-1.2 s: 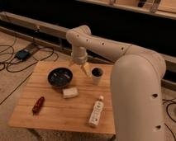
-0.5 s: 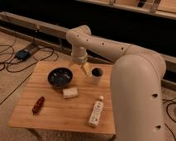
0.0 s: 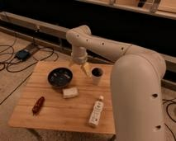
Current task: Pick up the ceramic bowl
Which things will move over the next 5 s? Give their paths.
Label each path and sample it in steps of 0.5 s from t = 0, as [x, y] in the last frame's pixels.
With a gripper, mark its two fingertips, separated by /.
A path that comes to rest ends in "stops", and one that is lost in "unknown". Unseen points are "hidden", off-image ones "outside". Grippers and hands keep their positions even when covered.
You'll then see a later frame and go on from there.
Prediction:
black ceramic bowl: [60, 78] [60, 78] [60, 78] [60, 78] [60, 78] [60, 78] [60, 78] [60, 78] [59, 77] [57, 75] [57, 74]
robot's right gripper: [87, 78]/[71, 70] [87, 78]/[71, 70] [87, 78]/[71, 70] [81, 78]/[65, 70] [74, 81]/[58, 73] [72, 84]/[57, 78] [72, 85]/[58, 79] [74, 85]/[61, 77] [71, 83]/[63, 78] [68, 81]/[67, 80] [67, 79]/[66, 78]

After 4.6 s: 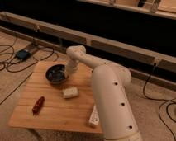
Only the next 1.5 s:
black ceramic bowl: [57, 74] [56, 74] [56, 71] [55, 67]
robot's right gripper: [68, 80]/[67, 80] [66, 78]/[65, 78] [65, 75]/[64, 74] [66, 72]/[65, 71]

